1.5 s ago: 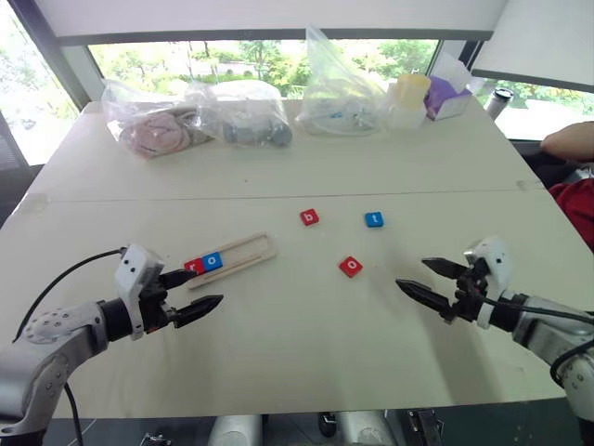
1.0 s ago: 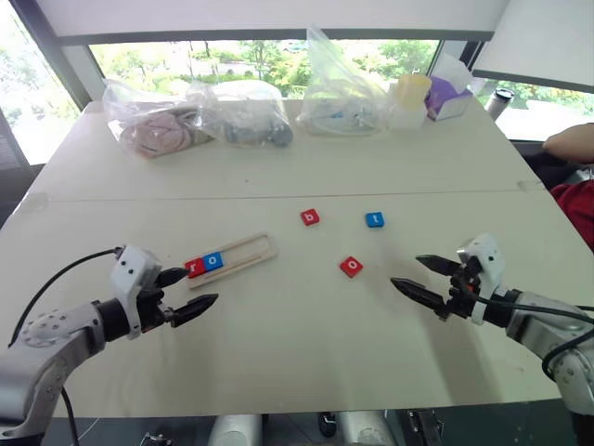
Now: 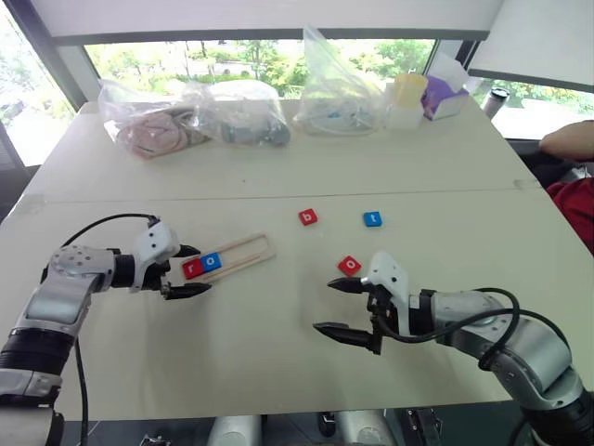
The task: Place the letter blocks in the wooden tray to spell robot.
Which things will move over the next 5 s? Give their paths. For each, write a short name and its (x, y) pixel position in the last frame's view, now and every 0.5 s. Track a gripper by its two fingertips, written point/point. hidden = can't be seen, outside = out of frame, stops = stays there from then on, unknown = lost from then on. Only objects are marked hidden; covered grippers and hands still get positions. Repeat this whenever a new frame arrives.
wooden tray: (228, 261) (253, 272) (278, 282) (290, 287) (287, 287) stops
red letter r block: (192, 269) (217, 276) (242, 282) (255, 283) (252, 281) (250, 282) stops
blue letter o block: (211, 262) (236, 271) (262, 280) (275, 283) (272, 282) stops
red letter b block: (307, 216) (308, 216) (309, 216) (310, 216) (307, 216) (304, 216) (344, 205) (396, 256) (391, 262) stops
left gripper: (201, 252)/(213, 286) (225, 260)/(232, 294) (249, 267)/(252, 302) (255, 270)/(254, 308) (235, 272)/(234, 314) (212, 256)/(221, 296) (227, 258)/(239, 298) (240, 255)/(250, 294) (245, 251)/(252, 290) (264, 236)/(276, 278) (261, 248)/(272, 290)
right gripper: (327, 284)/(312, 324) (352, 265)/(333, 297) (378, 245)/(354, 269) (373, 226)/(349, 244) (327, 206)/(308, 219) (309, 207)/(294, 218) (344, 194)/(330, 206) (402, 251)/(383, 259) (405, 247)/(376, 246) (387, 233)/(366, 269) (393, 251)/(386, 286)

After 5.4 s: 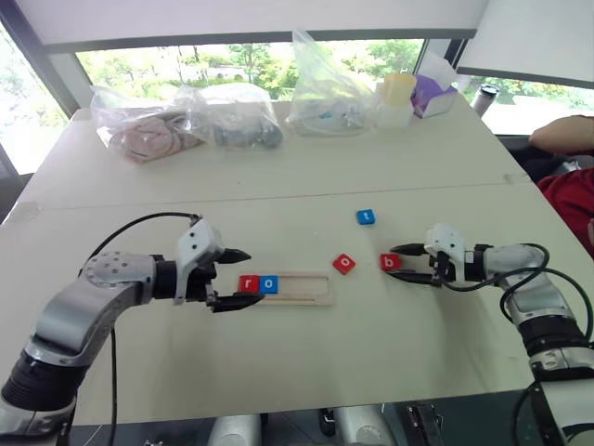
wooden tray: (283, 288) (282, 289) (286, 288) (289, 287) (285, 287) (283, 286) (288, 287) (285, 287) (287, 291) (301, 305) (301, 305)
red letter r block: (249, 284) (247, 284) (252, 283) (255, 282) (251, 282) (248, 282) (251, 282) (248, 282) (251, 290) (266, 318) (266, 318)
blue letter o block: (268, 284) (266, 285) (271, 284) (275, 283) (269, 283) (267, 282) (270, 282) (267, 282) (270, 288) (285, 308) (284, 308)
red letter b block: (390, 262) (350, 244) (306, 272) (298, 278) (289, 282) (287, 283) (290, 283) (287, 283) (289, 286) (302, 297) (302, 297)
red letter o block: (343, 264) (343, 264) (348, 265) (351, 266) (350, 266) (349, 266) (353, 266) (350, 265) (349, 265) (355, 265) (380, 263)
left gripper: (251, 257)/(265, 295) (216, 256)/(231, 293) (212, 268)/(226, 305) (213, 274)/(228, 311) (214, 273)/(230, 311) (214, 275)/(230, 312) (217, 268)/(234, 303) (225, 256)/(242, 291) (229, 257)/(245, 293) (230, 261)/(246, 298) (233, 262)/(248, 299)
right gripper: (389, 249)/(385, 271) (353, 235)/(350, 256) (307, 262)/(304, 283) (300, 267)/(296, 288) (291, 271)/(287, 292) (285, 267)/(281, 298) (324, 208)/(304, 238) (355, 235)/(325, 256) (360, 255)/(330, 276) (363, 256)/(345, 267) (389, 250)/(372, 261)

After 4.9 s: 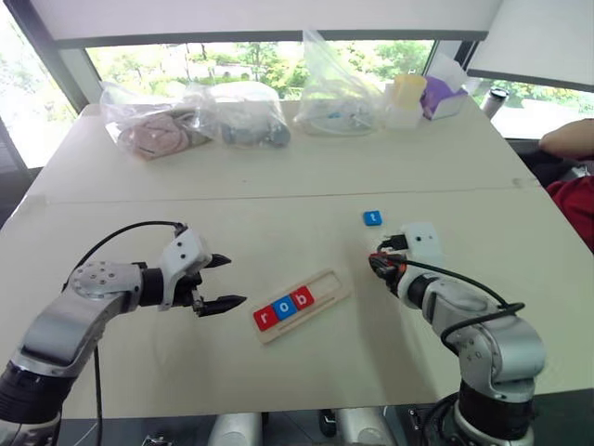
wooden tray: (301, 305) (301, 305) (299, 305) (295, 305) (294, 304) (294, 304) (293, 300) (290, 294) stops
red letter r block: (265, 318) (266, 318) (265, 318) (262, 319) (261, 318) (262, 317) (260, 308) (254, 293) (251, 289) stops
blue letter o block: (284, 308) (285, 308) (283, 308) (280, 308) (279, 307) (279, 307) (278, 301) (274, 291) stops
red letter b block: (302, 297) (302, 297) (301, 297) (297, 297) (296, 297) (297, 296) (297, 293) (294, 289) (291, 291) stops
red letter o block: (379, 261) (387, 269) (392, 275) (388, 273) (383, 269) (379, 265) (378, 263) (363, 265) (329, 277) (309, 286) (309, 286)
blue letter t block: (372, 218) (373, 218) (371, 218) (366, 217) (364, 216) stops
left gripper: (232, 261)/(248, 298) (236, 265)/(249, 303) (239, 269)/(250, 309) (234, 282)/(245, 323) (237, 289)/(249, 333) (252, 293)/(262, 340) (255, 288)/(265, 334) (235, 285)/(243, 329) (206, 282)/(214, 327) (191, 259)/(203, 301) (196, 259)/(208, 300)
right gripper: (385, 251)/(369, 259) (407, 247)/(385, 266) (422, 248)/(400, 280) (399, 259)/(396, 292) (385, 260)/(384, 283) (383, 257)/(380, 276) (382, 255)/(378, 274) (366, 256)/(363, 275) (332, 267)/(329, 287) (313, 275)/(312, 298) (316, 244)/(309, 276)

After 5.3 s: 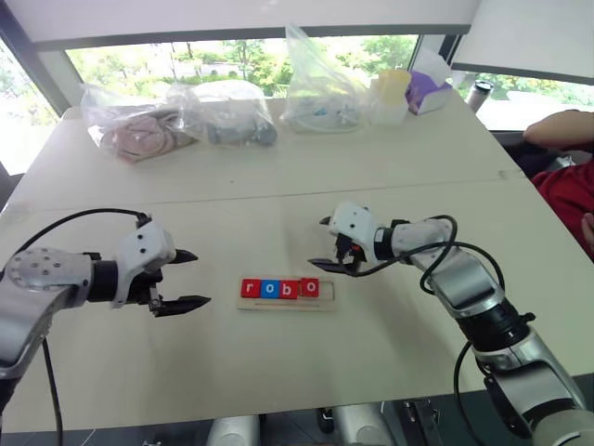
red letter o block: (310, 287) (307, 289) (301, 296) (300, 296) (300, 296) (301, 297) (302, 297) (302, 297) (303, 296) (301, 295) (305, 295)
blue letter t block: (361, 215) (360, 215) (360, 215) (359, 215) (369, 225) (383, 245) (383, 258) (382, 271) (374, 269) (359, 262) (336, 281)
left gripper: (199, 258)/(212, 299) (200, 260)/(213, 300) (205, 253)/(219, 292) (221, 230)/(240, 268) (228, 233)/(245, 272) (234, 239)/(249, 280) (239, 246)/(249, 289) (243, 252)/(250, 298) (243, 259)/(249, 305) (231, 262)/(239, 306) (234, 265)/(242, 308)
right gripper: (319, 222)/(307, 260) (315, 229)/(308, 268) (325, 218)/(313, 251) (368, 202)/(345, 210) (375, 217)/(358, 226) (391, 236)/(374, 251) (395, 241)/(379, 266) (398, 247)/(383, 281) (384, 253)/(373, 284) (363, 253)/(356, 273) (338, 270)/(337, 293)

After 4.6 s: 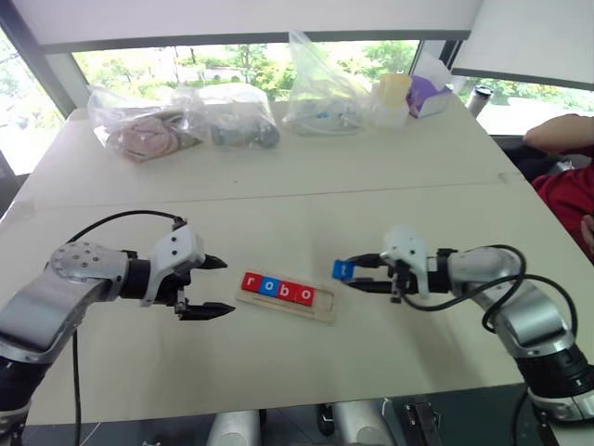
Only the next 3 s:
blue letter t block: (343, 270) (334, 283) (324, 296) stops
left gripper: (228, 266)/(236, 308) (235, 264)/(243, 308) (242, 263)/(251, 308) (244, 263)/(254, 306) (246, 263)/(257, 305) (244, 262)/(255, 304) (241, 260)/(252, 302)
right gripper: (346, 260)/(343, 282) (336, 272)/(335, 295) (326, 285)/(327, 308) (327, 286)/(328, 309) (333, 285)/(333, 309) (335, 278)/(331, 309) (337, 263)/(329, 308)

